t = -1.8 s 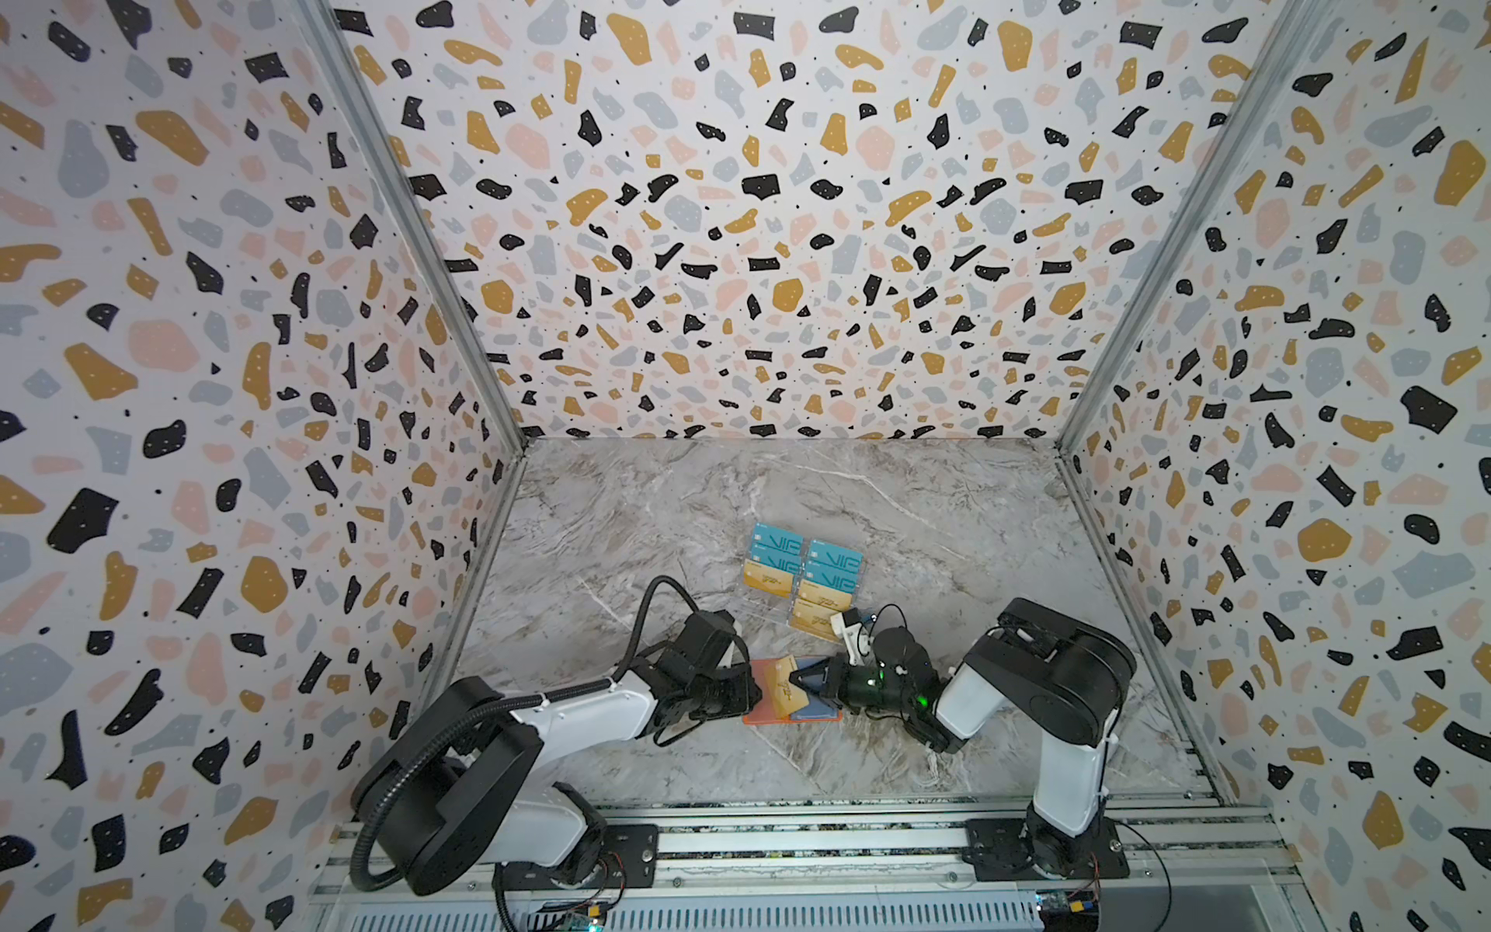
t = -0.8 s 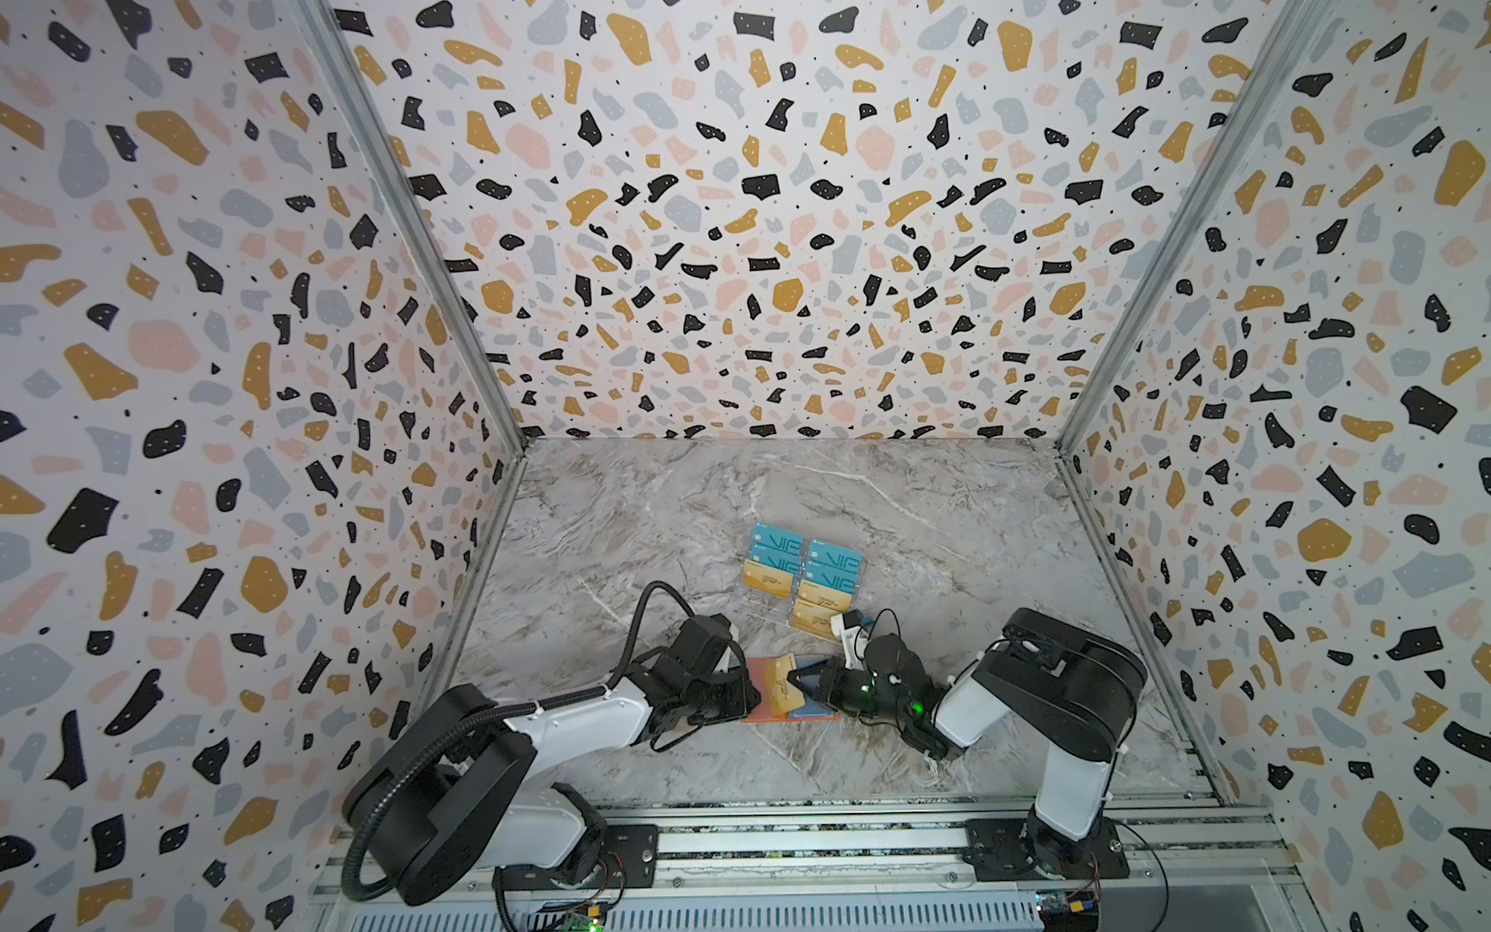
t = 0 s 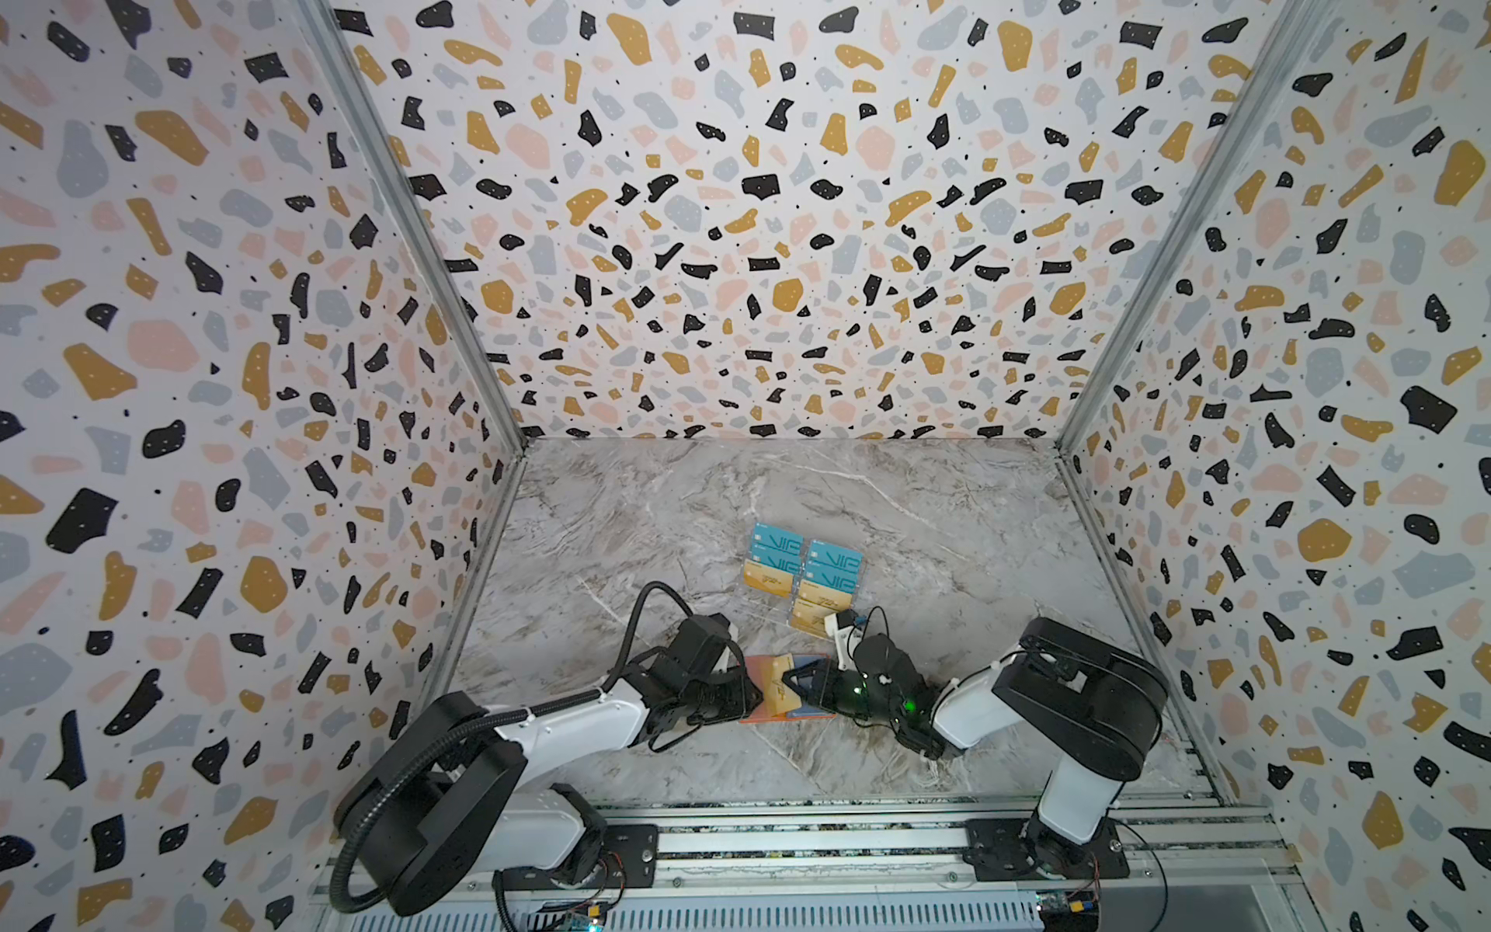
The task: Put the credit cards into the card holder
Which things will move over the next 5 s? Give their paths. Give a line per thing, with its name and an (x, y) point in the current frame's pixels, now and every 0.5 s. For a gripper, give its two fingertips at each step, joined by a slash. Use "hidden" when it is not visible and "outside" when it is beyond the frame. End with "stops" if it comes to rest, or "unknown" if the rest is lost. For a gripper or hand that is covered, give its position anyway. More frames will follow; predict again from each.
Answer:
robot's left gripper: (751, 700)/(761, 698) (749, 686)/(757, 685) (743, 694)/(750, 693) (743, 698)/(750, 696) (745, 699)/(753, 698) (744, 699)/(752, 698) (744, 699)/(751, 698) (744, 699)/(751, 698) (743, 698)/(753, 697) (741, 687)/(758, 684) (756, 649)/(770, 647)
robot's right gripper: (784, 677)/(788, 678) (777, 672)/(796, 673) (775, 682)/(798, 680) (764, 696)/(784, 693) (754, 697)/(776, 694) (769, 689)/(791, 686) (764, 694)/(786, 691) (756, 695)/(778, 692) (753, 693)/(774, 691) (779, 676)/(799, 675) (804, 685)/(812, 683)

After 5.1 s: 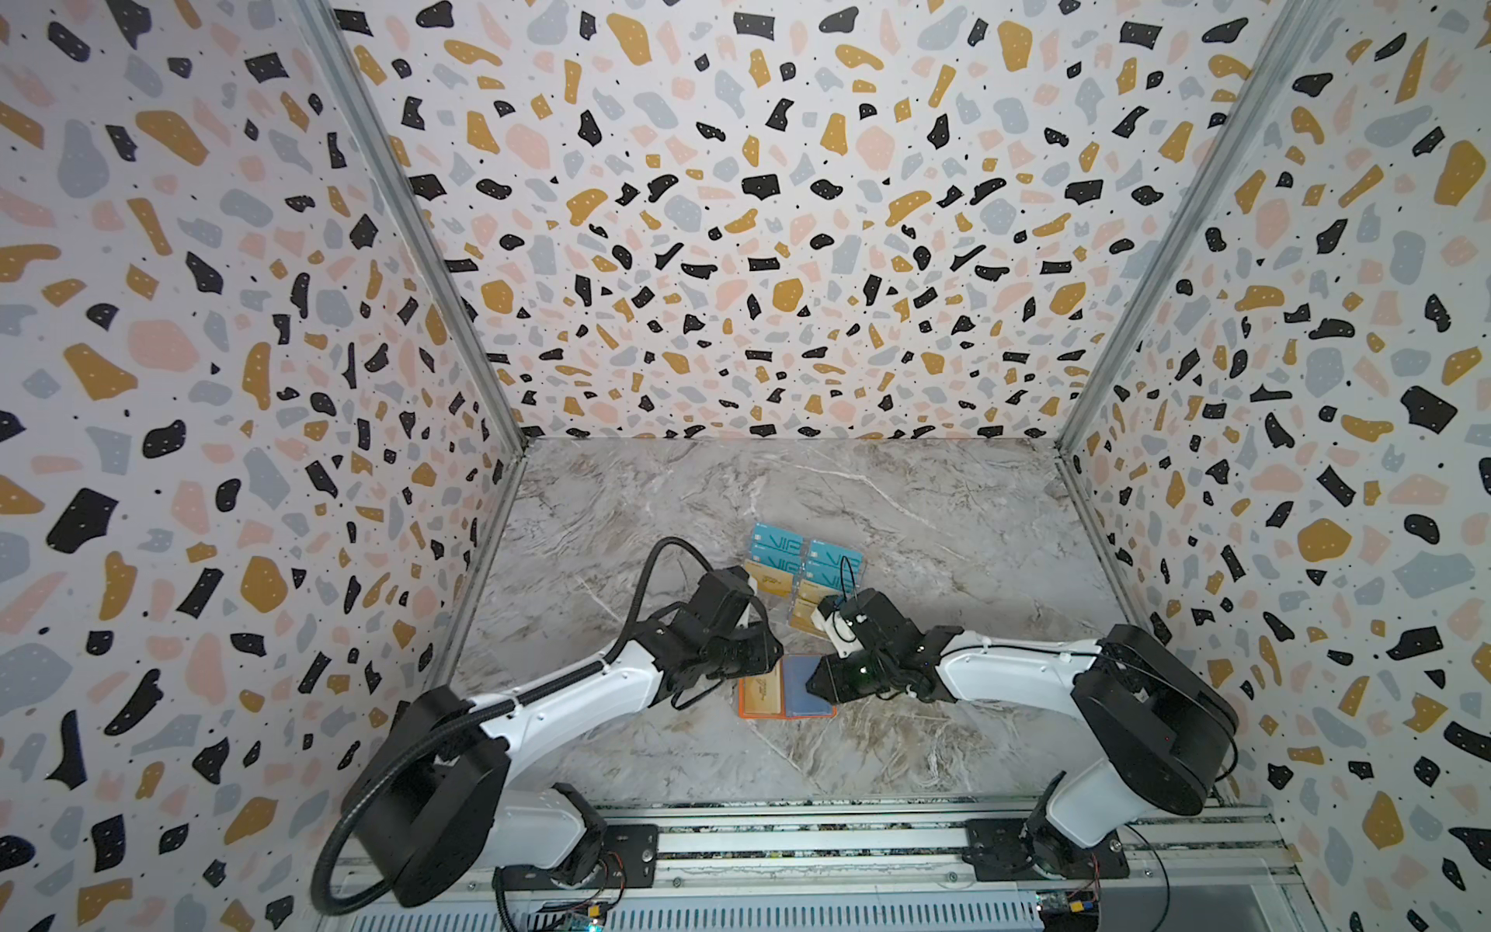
robot's left gripper: (770, 653)/(783, 651) (789, 672)/(801, 670) (792, 679)/(805, 677) (793, 685)/(805, 680) (792, 686)/(804, 681) (794, 681)/(806, 675) (798, 673)/(809, 668) (800, 683)/(810, 678) (806, 683)/(814, 677) stops
robot's right gripper: (809, 687)/(815, 685) (815, 689)/(820, 688) (815, 689)/(820, 688) (816, 689)/(820, 688) (816, 689)/(820, 688) (816, 689)/(821, 688) (816, 689)/(821, 688) (816, 689)/(820, 689) (820, 687)/(824, 687) (826, 677)/(830, 677) (838, 675)/(842, 675)

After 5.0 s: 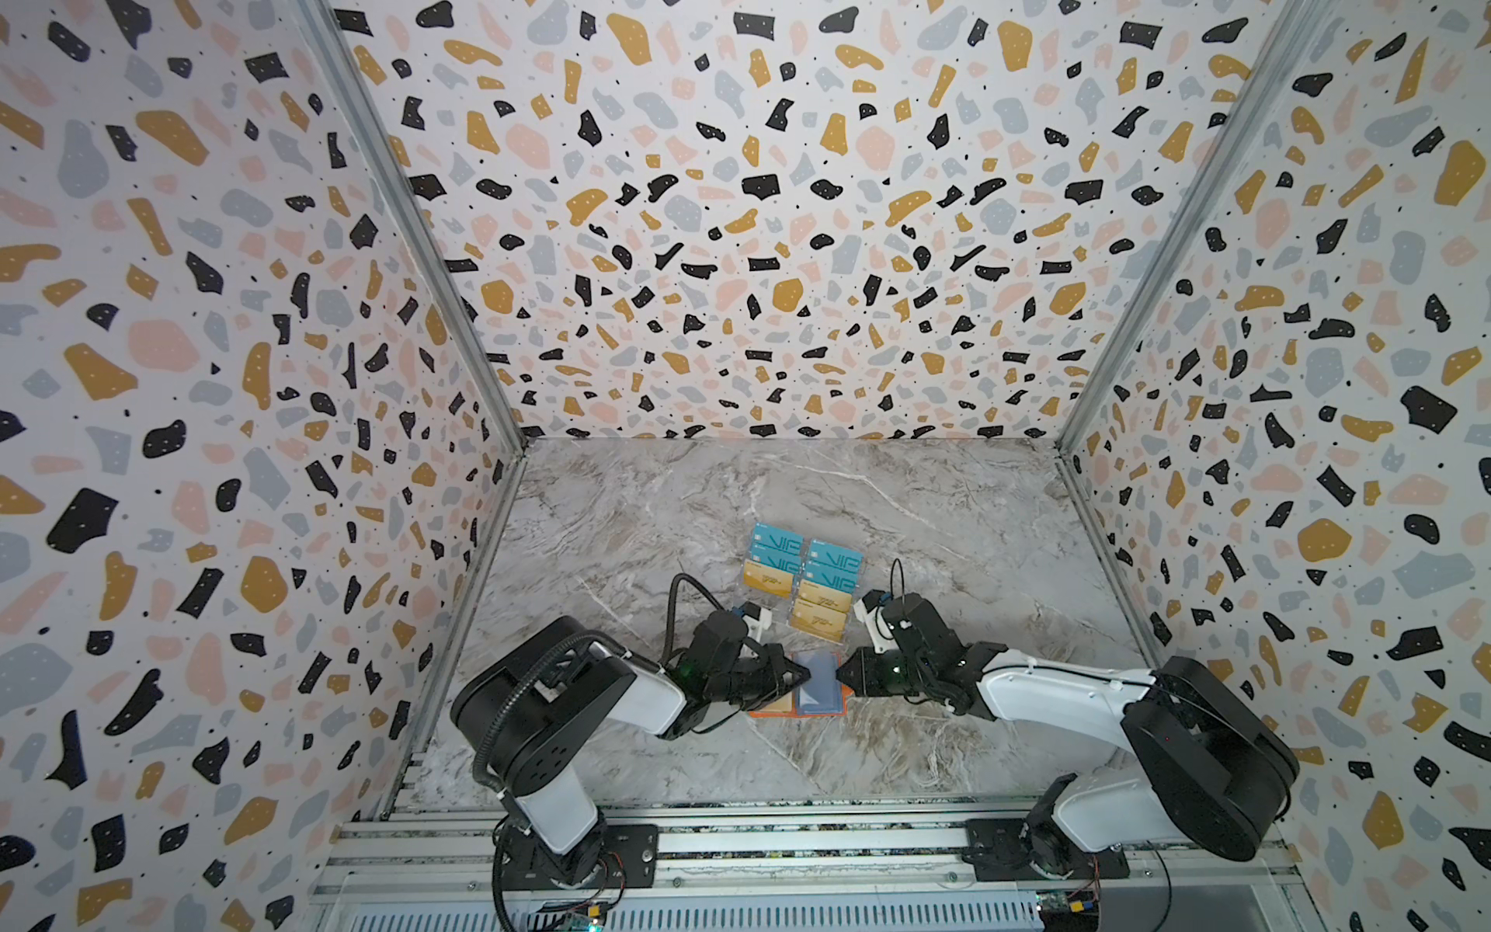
robot's left gripper: (809, 676)/(809, 676) (809, 676)/(809, 676) (800, 680)/(818, 668) (766, 666)/(782, 659) (764, 680)/(775, 676) (765, 687)/(771, 686) stops
robot's right gripper: (838, 675)/(842, 675) (825, 680)/(830, 680) (816, 681)/(820, 681) (794, 690)/(798, 689) (783, 693)/(788, 692) (781, 682)/(786, 681) (793, 580)/(805, 576) (800, 601)/(809, 595) stops

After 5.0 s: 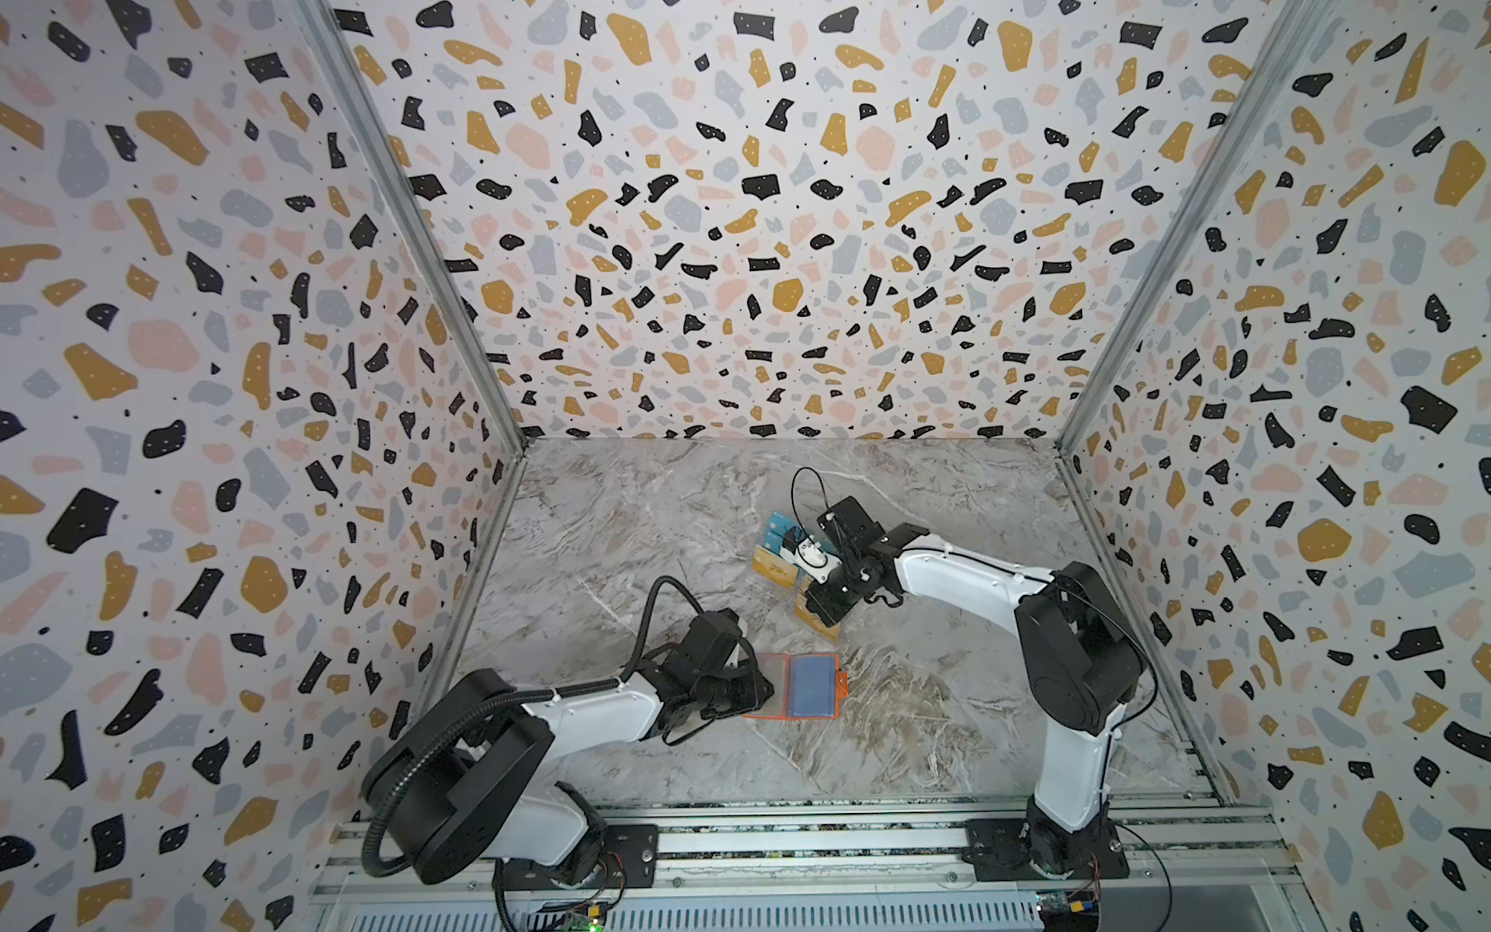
yellow credit card: (815, 617) (813, 610) (805, 631) (809, 679) (811, 682) (808, 683) (806, 683) stops
robot's right gripper: (809, 607)/(809, 607) (805, 594)/(805, 594) (801, 632)/(801, 632) (811, 665)/(811, 665) (814, 668)/(814, 668) (810, 668)/(810, 668) stops

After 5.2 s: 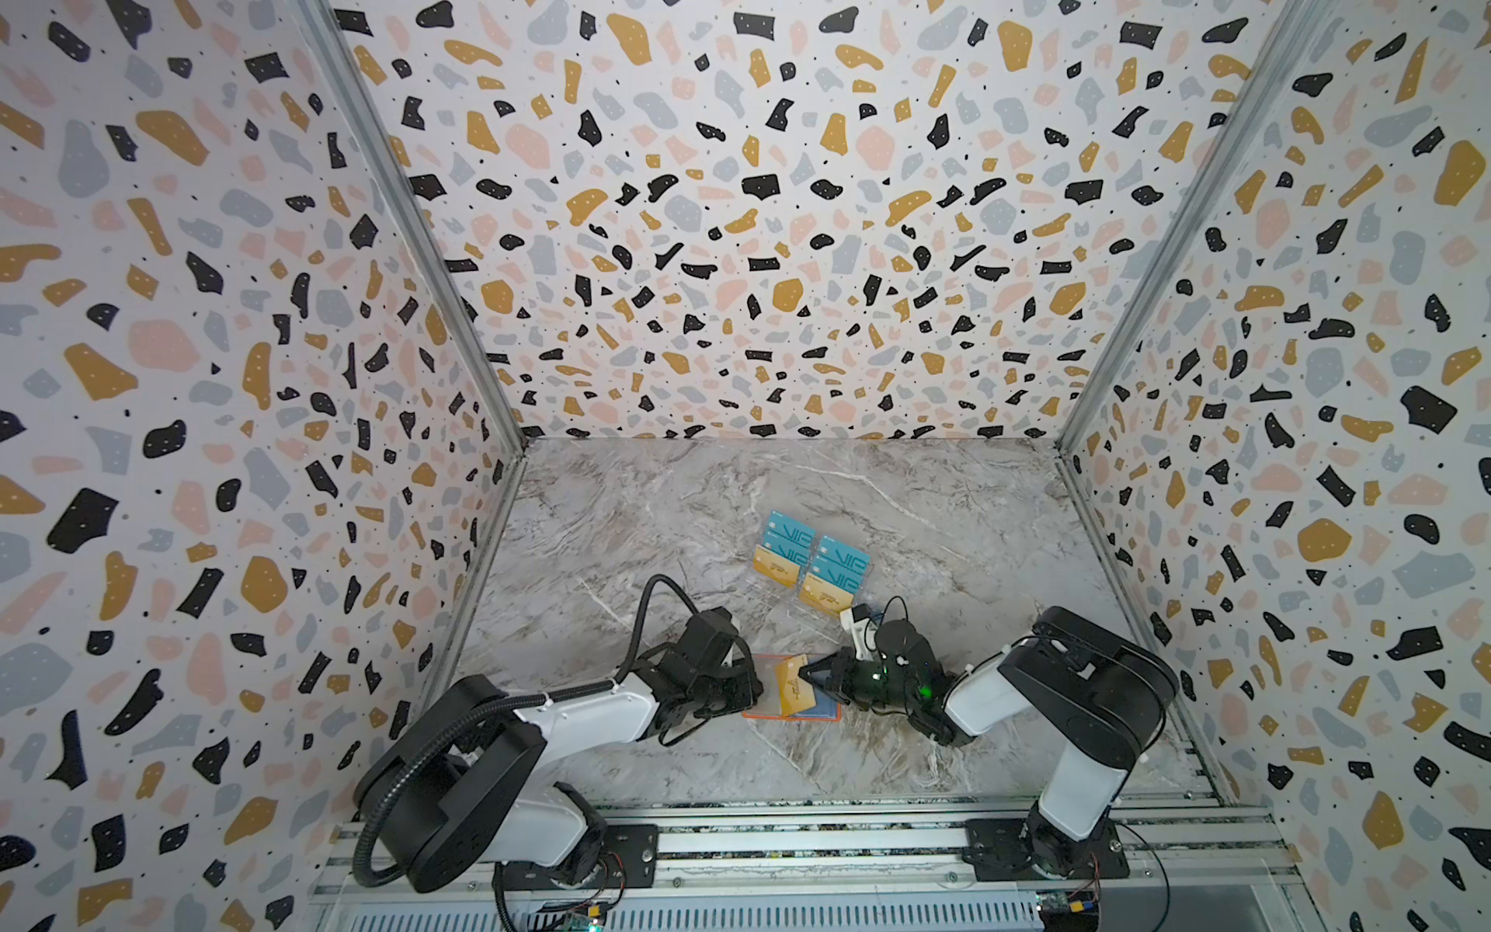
yellow credit card: (794, 685) (789, 683) (784, 683) (783, 683) (783, 683) (780, 684) (771, 685) (764, 685) (762, 687) (765, 690) (774, 696)
robot's right gripper: (802, 672)/(802, 672) (798, 669)/(798, 669) (791, 671)/(791, 671) (784, 668)/(801, 673) (787, 674)/(812, 676) (778, 681)/(803, 682) (763, 687)/(787, 687) (750, 692)/(776, 689) (747, 696)/(774, 689) (763, 703)/(793, 696) (775, 683)/(803, 678)

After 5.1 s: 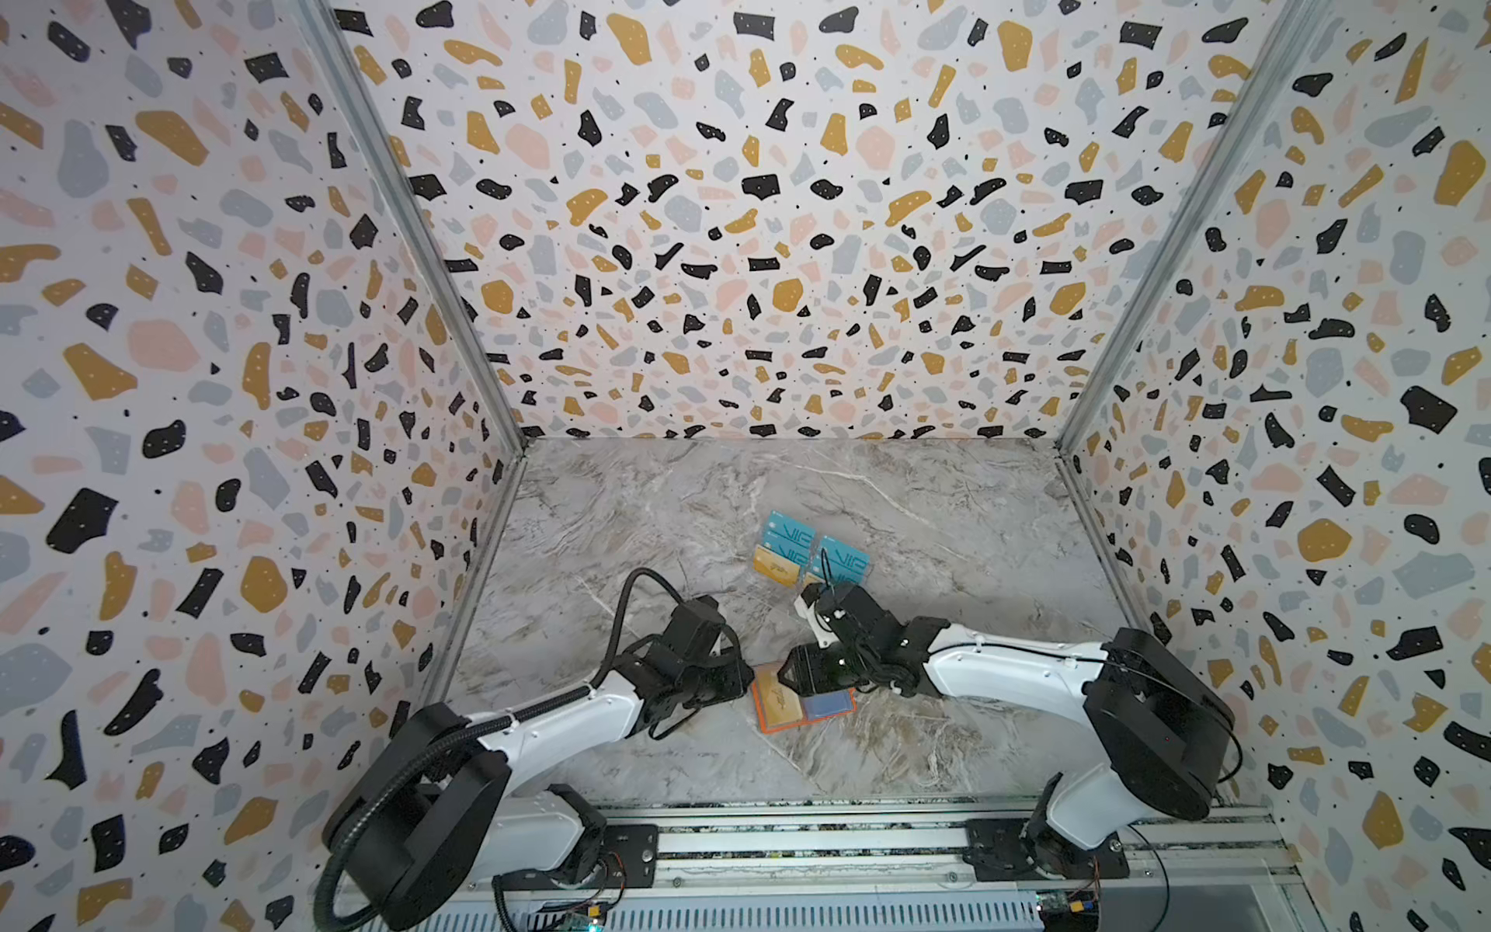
robot's left gripper: (745, 677)/(752, 675) (784, 669)/(793, 667) (807, 673)/(818, 669) (802, 677)/(812, 672) (807, 677)/(818, 672) (807, 687)/(819, 679) (805, 688)/(820, 678) (812, 687)/(827, 677) (814, 686)/(828, 676) stops
robot's right gripper: (781, 676)/(805, 672) (816, 672)/(823, 670) (829, 681)/(836, 679) (829, 680)/(836, 678) (827, 680)/(836, 678) (826, 680)/(835, 678) (826, 680)/(835, 678) (826, 681)/(835, 678) (828, 680)/(837, 678) (838, 674)/(845, 672) (845, 665)/(850, 665)

